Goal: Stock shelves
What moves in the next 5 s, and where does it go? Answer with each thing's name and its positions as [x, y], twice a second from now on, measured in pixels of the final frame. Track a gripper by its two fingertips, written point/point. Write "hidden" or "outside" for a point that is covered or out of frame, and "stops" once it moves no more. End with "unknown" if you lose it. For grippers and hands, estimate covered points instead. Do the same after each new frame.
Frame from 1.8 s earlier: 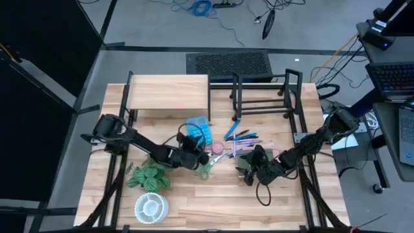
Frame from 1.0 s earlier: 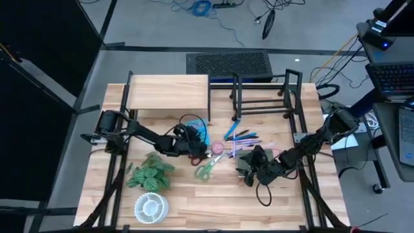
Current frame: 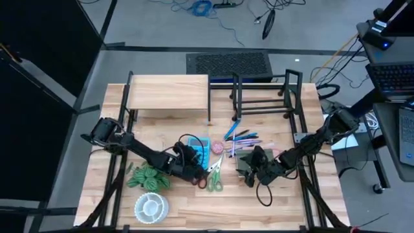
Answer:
left gripper: [201, 156]/[198, 154] [202, 151]/[200, 150] [203, 146]/[202, 145] [204, 142]/[204, 140] [198, 140]/[198, 138] [196, 142]/[196, 140] [189, 144]/[189, 143] [173, 146]/[173, 144] [170, 141]/[170, 140] [167, 136]/[167, 135] [164, 132]/[164, 131]
right gripper: [235, 170]/[240, 158] [242, 158]/[245, 150] [249, 147]/[250, 142] [256, 135]/[256, 134] [265, 137]/[265, 135] [262, 138]/[262, 136] stops

